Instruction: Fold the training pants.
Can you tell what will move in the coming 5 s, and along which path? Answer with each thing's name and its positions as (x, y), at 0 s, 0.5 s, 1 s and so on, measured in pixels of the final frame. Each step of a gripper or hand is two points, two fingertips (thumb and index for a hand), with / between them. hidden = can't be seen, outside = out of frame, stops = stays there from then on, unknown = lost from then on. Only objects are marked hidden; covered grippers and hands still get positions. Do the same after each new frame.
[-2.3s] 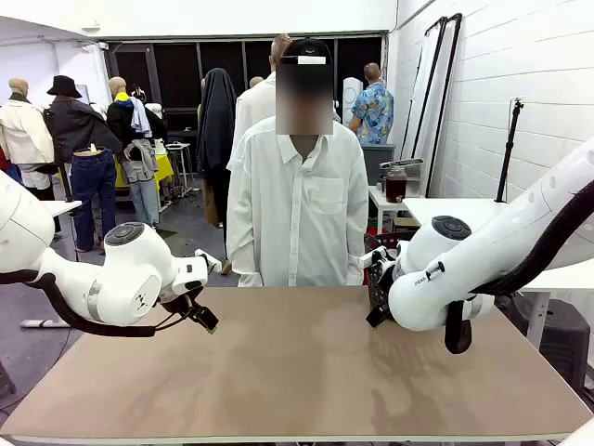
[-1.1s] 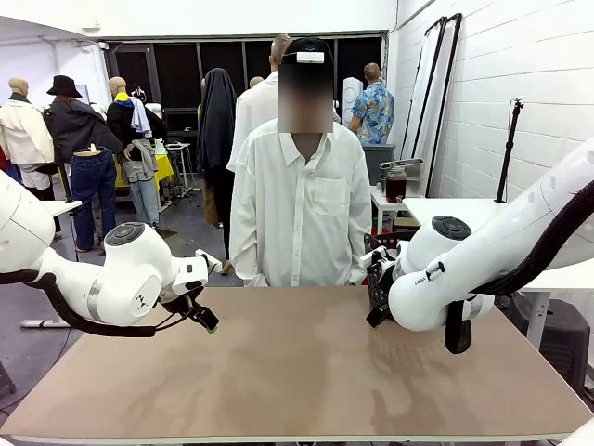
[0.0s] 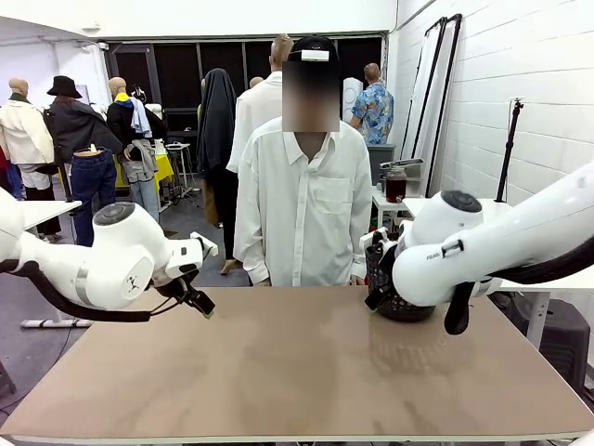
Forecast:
gray training pants: (405, 278) (405, 278) (405, 278) (405, 278) (405, 278) (405, 278) (405, 278) (405, 278) (405, 278) (406, 261) (405, 187)
hand on the left: (270, 296)/(265, 308) (271, 299)/(265, 310) (272, 299)/(266, 310) (280, 299)/(274, 310) (289, 298)/(285, 309) (316, 260)/(315, 269) (382, 206)/(382, 219) (414, 263)/(431, 261) (412, 269)/(424, 269) (411, 233)/(420, 232) (384, 130)/(393, 131)
robot's left gripper: (210, 317)/(185, 302) (204, 297)/(178, 283) (196, 286)/(170, 270) (194, 272)/(167, 256) stops
robot's right gripper: (395, 297)/(369, 312) (403, 272)/(377, 286) (407, 254)/(381, 269) (413, 240)/(385, 255) (419, 240)/(392, 254) stops

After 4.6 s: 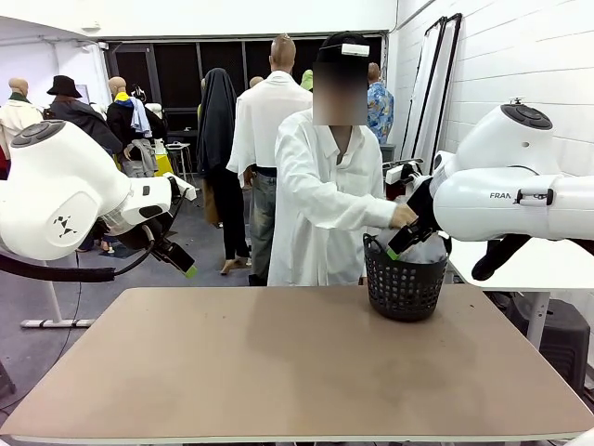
gray training pants: (407, 256) (405, 170) (300, 101) (280, 162) (277, 183) (279, 223) (285, 255) (296, 262) (307, 269) (307, 280) (288, 216)
hand on the left: (411, 224)/(419, 222) (378, 107)/(386, 108) (278, 71)/(257, 56) (278, 133)/(262, 124) (260, 160)/(246, 150) (258, 195)/(252, 196) (263, 216)/(263, 225) (269, 207)/(269, 217) (275, 198)/(276, 208) (274, 218)/(272, 226) (243, 124)/(243, 130)
hand on the right: (360, 292)/(364, 303) outside (362, 241)/(353, 249) (295, 227)/(280, 240) (312, 206)/(297, 224) (326, 197)/(319, 212) (332, 195)/(331, 206) (336, 200)/(334, 211) (341, 205)/(338, 216) (342, 228)/(340, 237) (345, 114)/(341, 123)

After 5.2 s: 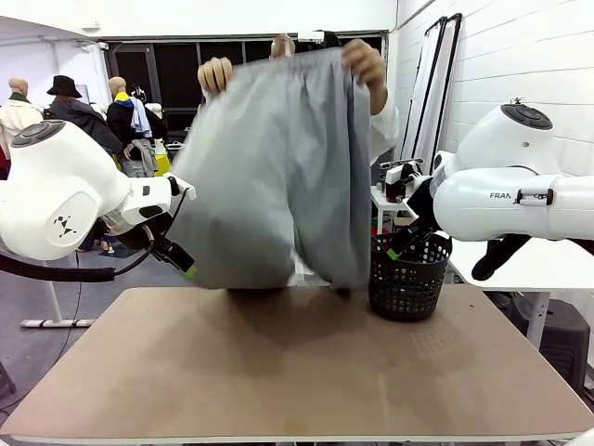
gray training pants: (279, 183) (291, 201) (292, 200) (301, 216) (308, 218) (316, 218) (311, 217) (307, 215) (296, 196) (284, 177) (278, 164)
hand on the left: (227, 74)/(228, 79) (224, 80)/(222, 94) (234, 78)/(235, 84) (267, 94)/(271, 90) (279, 102)/(281, 106) (275, 114)/(278, 113) (280, 109)/(282, 114) (285, 104)/(286, 115) (286, 75)/(288, 85) (288, 45)/(289, 55) (285, 23)/(286, 33)
hand on the right: (346, 54)/(342, 64) (354, 70)/(340, 88) (346, 68)/(331, 85) (332, 91)/(322, 101) (326, 99)/(315, 107) (334, 99)/(322, 110) (329, 104)/(318, 112) (325, 109)/(315, 115) (318, 157)/(309, 166) (312, 204)/(302, 217) (313, 244)/(304, 257)

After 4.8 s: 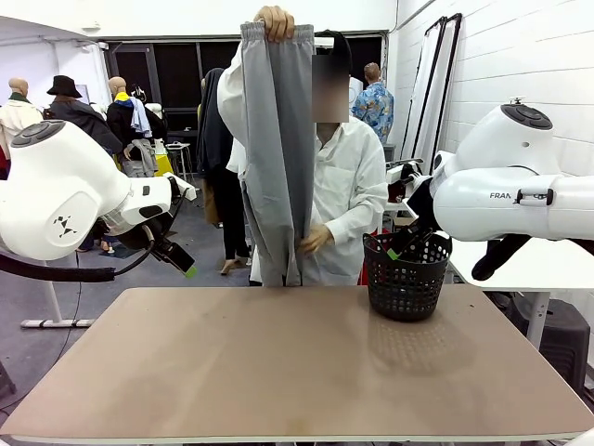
gray training pants: (278, 166) (278, 160) (278, 167) (280, 181) (286, 192) (289, 201) (292, 212) (285, 203) (280, 202) (300, 256) (307, 262)
hand on the left: (289, 28)/(291, 37) (279, 16)/(280, 27) (280, 26)/(281, 37) (288, 52)/(290, 62) (301, 73)/(302, 82) (289, 95)/(287, 105) (284, 115)/(283, 125) (286, 96)/(282, 110) (287, 88)/(280, 101) (305, 161)/(303, 173) (315, 169)/(313, 184)
hand on the right: (308, 233)/(299, 247) (320, 259)/(312, 271) (328, 233)/(319, 244) (332, 173)/(323, 184) (324, 108)/(314, 119) (319, 100)/(309, 110) (315, 117)/(303, 128) (344, 133)/(345, 131) (363, 200)/(361, 209) (368, 224)/(371, 231) (382, 230)/(389, 235)

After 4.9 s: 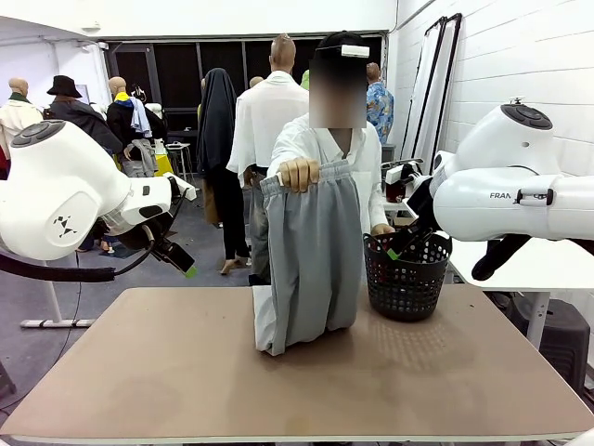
hand on the left: (316, 169)/(314, 183) (313, 171)/(308, 187) (310, 180)/(306, 196) (313, 182)/(309, 198) (315, 183)/(312, 199) (315, 184)/(311, 200) (316, 183)/(312, 200) stops
robot's left gripper: (191, 273)/(164, 256) (191, 273)/(164, 256) (190, 274)/(165, 256) (175, 291)/(162, 265) (173, 296)/(171, 269) (177, 292)/(177, 264) (200, 294)/(202, 269) (226, 293)/(226, 270) (232, 294)/(232, 271) (242, 290)/(240, 268) (253, 286)/(251, 264)
robot's right gripper: (420, 240)/(392, 255) (420, 240)/(392, 255) (419, 240)/(393, 256) (421, 243)/(406, 265) (417, 248)/(410, 272) (412, 247)/(406, 272) (394, 261)/(394, 283) (376, 267)/(379, 286) (377, 269)/(380, 287) (368, 263)/(371, 281) (359, 265)/(364, 283)

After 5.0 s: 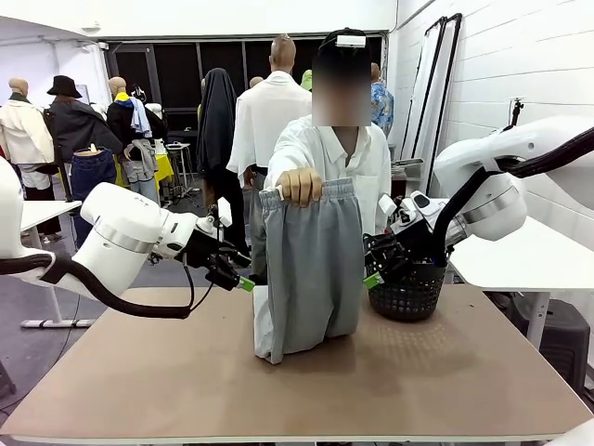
robot's left gripper: (253, 286)/(251, 264) (262, 284)/(262, 261) (272, 278)/(272, 258) (279, 270)/(279, 251) (288, 267)/(289, 248) (296, 252)/(297, 234) (290, 246)/(288, 229) (281, 242)/(276, 227) (285, 243)/(281, 228) (294, 242)/(291, 227) (303, 241)/(303, 231)
robot's right gripper: (359, 265)/(364, 283) (353, 257)/(358, 276) (349, 251)/(354, 270) (342, 243)/(348, 261) (339, 236)/(346, 253) (334, 231)/(340, 249) (334, 231)/(340, 248) (333, 230)/(338, 248) (331, 220)/(333, 236) (327, 223)/(329, 238) (324, 220)/(326, 230)

